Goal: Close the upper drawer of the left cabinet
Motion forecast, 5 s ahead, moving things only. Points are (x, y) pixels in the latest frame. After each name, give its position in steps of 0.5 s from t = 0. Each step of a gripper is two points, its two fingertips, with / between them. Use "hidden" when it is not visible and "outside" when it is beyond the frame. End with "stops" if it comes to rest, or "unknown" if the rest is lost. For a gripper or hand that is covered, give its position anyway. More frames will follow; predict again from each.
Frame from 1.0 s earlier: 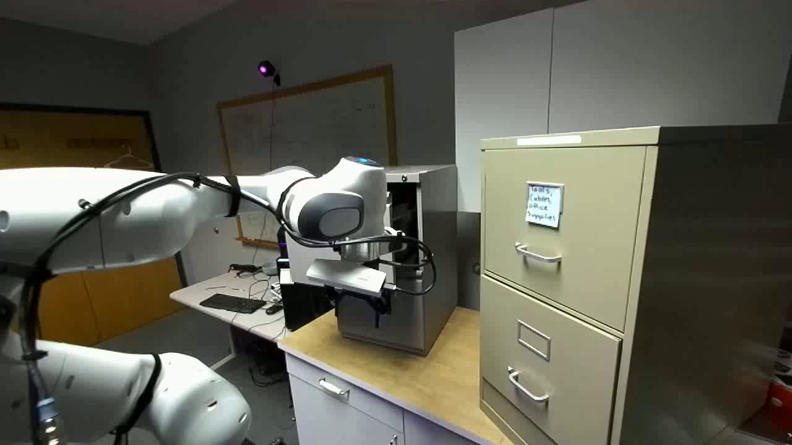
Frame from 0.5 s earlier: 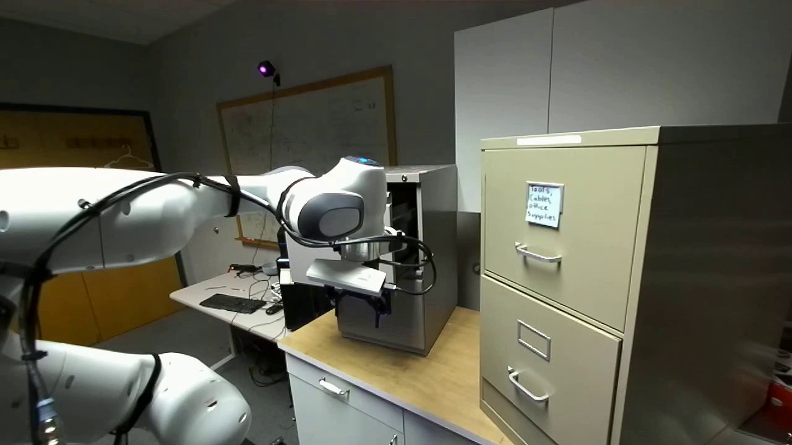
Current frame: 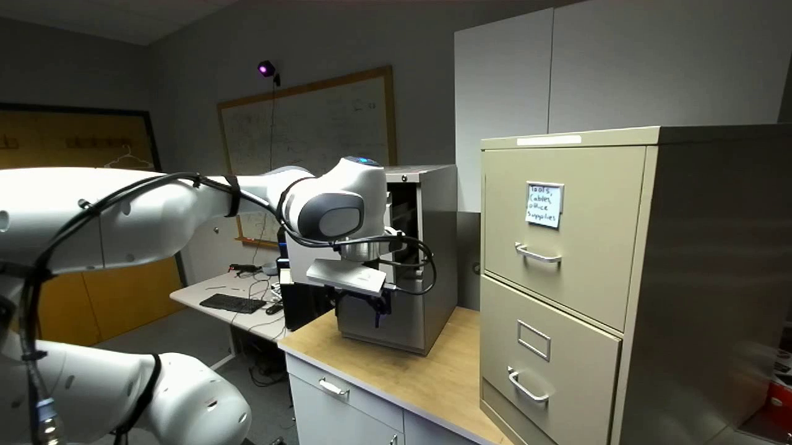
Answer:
grey metal cabinet drawer: (348, 240) (348, 240) (348, 240) (348, 240) (348, 240) (348, 240) (348, 240) (353, 238) (358, 235) (362, 233) (366, 231)
gripper: (378, 325)/(341, 315) (379, 326)/(342, 316) (389, 314)/(353, 306) (380, 273)/(347, 270) (365, 249)/(348, 249) (348, 229)/(348, 229) (339, 212)/(339, 213) (346, 211)/(345, 211) (368, 213)/(368, 213) (393, 223)/(393, 223) (400, 220)/(400, 220)

